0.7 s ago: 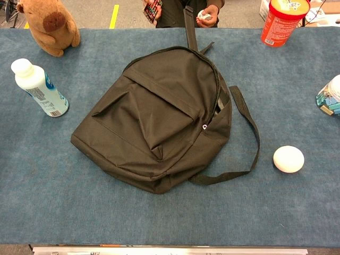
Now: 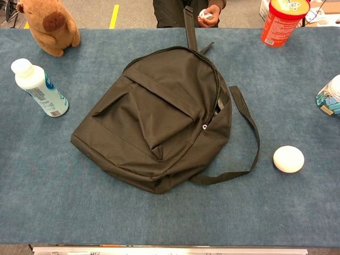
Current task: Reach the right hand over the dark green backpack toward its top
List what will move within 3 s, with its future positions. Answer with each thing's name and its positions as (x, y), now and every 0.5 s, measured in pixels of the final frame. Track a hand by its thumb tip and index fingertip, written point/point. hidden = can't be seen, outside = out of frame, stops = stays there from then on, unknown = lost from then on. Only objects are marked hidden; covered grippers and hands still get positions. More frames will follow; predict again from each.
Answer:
white five-fingered robot hand: outside (261, 75)/(222, 63) (184, 111)/(157, 86) (170, 133)/(140, 98) (168, 134)/(139, 103) (171, 125)/(144, 92) (179, 116)/(151, 79)
human hand on the right: (205, 13)/(202, 19) (211, 11)/(208, 17) (220, 10)/(217, 16) (223, 8)/(221, 15) (220, 7)/(219, 14) stops

